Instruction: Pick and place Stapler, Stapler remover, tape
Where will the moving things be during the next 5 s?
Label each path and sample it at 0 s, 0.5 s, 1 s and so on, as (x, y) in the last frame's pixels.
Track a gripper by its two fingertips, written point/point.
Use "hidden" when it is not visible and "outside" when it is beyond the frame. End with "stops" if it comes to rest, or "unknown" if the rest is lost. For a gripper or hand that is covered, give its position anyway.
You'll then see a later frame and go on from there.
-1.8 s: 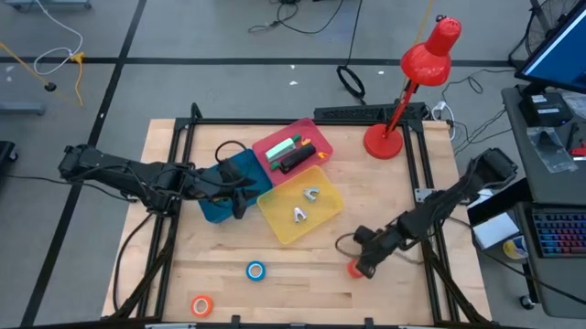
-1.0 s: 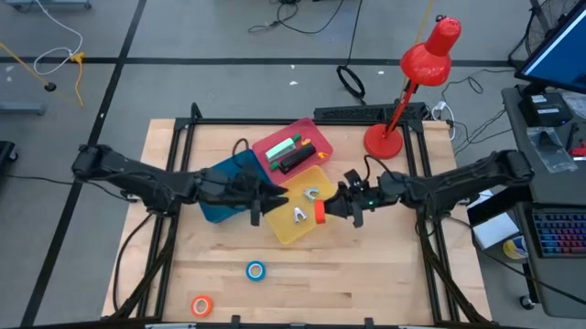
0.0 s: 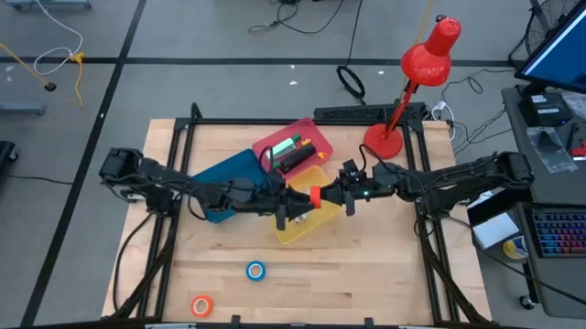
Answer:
red tape roll: (315, 197) (301, 191) (286, 185) (277, 182) hidden hidden hidden (244, 170) stops
robot's left gripper: (315, 199)/(316, 206) (315, 195)/(316, 201) (310, 206)/(310, 207) (265, 172)/(266, 173) (247, 168)/(249, 169) (249, 172)/(252, 173) (247, 171)/(257, 175) (254, 175)/(265, 180) (253, 236)/(261, 245) (246, 261)/(256, 269) (244, 263)/(255, 271)
robot's right gripper: (315, 193)/(315, 192) (309, 193)/(309, 192) (311, 207)/(311, 203) (316, 217)/(317, 213) stops

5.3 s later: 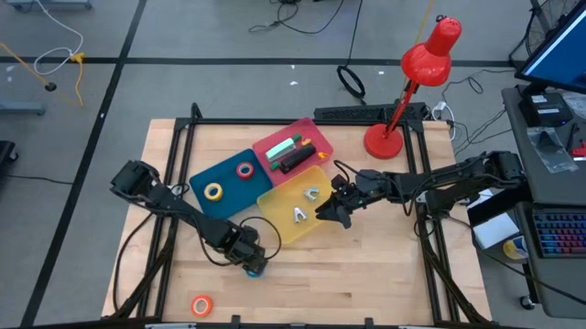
blue tape roll: (255, 269) (261, 257) (251, 178) (233, 175) (230, 175) stops
robot's left gripper: (244, 264)/(252, 269) (254, 257)/(256, 258) (250, 178)/(252, 178) (225, 171)/(227, 172) (220, 174)/(222, 175) (217, 175)/(219, 176) (217, 173)/(221, 175) (214, 171)/(224, 176) (230, 168)/(242, 173) (234, 228)/(240, 238) (213, 271)/(218, 284)

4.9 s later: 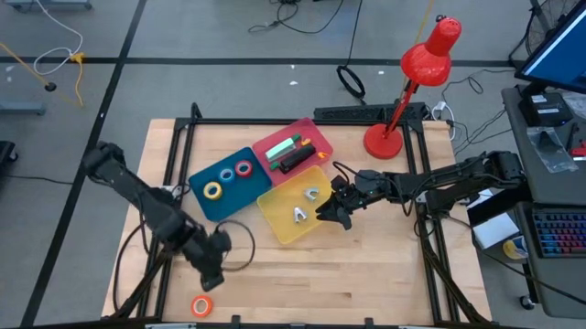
orange tape roll: (201, 306) hidden hidden hidden hidden (202, 306) (216, 292) (241, 222) (240, 187) stops
robot's left gripper: (216, 265)/(221, 277) (198, 285)/(202, 299) (191, 287)/(196, 302) (194, 285)/(199, 299) (196, 290)/(200, 305) (197, 292)/(202, 304) (209, 291)/(209, 293) (237, 214)/(238, 215) (229, 171)/(231, 173) (233, 180)/(235, 181) (236, 183)/(237, 184)

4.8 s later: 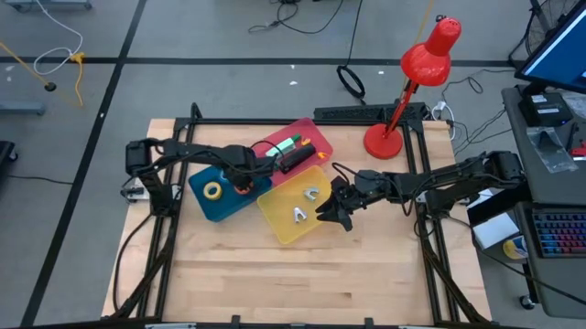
robot's left gripper: (236, 182)/(237, 183) (233, 181)/(240, 188) (236, 172)/(246, 180) (220, 160)/(229, 169) (219, 178)/(226, 187) (242, 181)/(247, 190) (223, 172)/(227, 181) (223, 177)/(227, 186) (215, 172)/(219, 180) (228, 184)/(228, 195) (232, 192)/(231, 204)
robot's right gripper: (316, 217)/(316, 211) (316, 217)/(316, 211) (316, 217)/(316, 211) (317, 217)/(316, 210) (338, 202)/(335, 194) (358, 204)/(356, 196) (370, 201)/(367, 193) (371, 203)/(367, 195) (368, 205)/(366, 198) stops

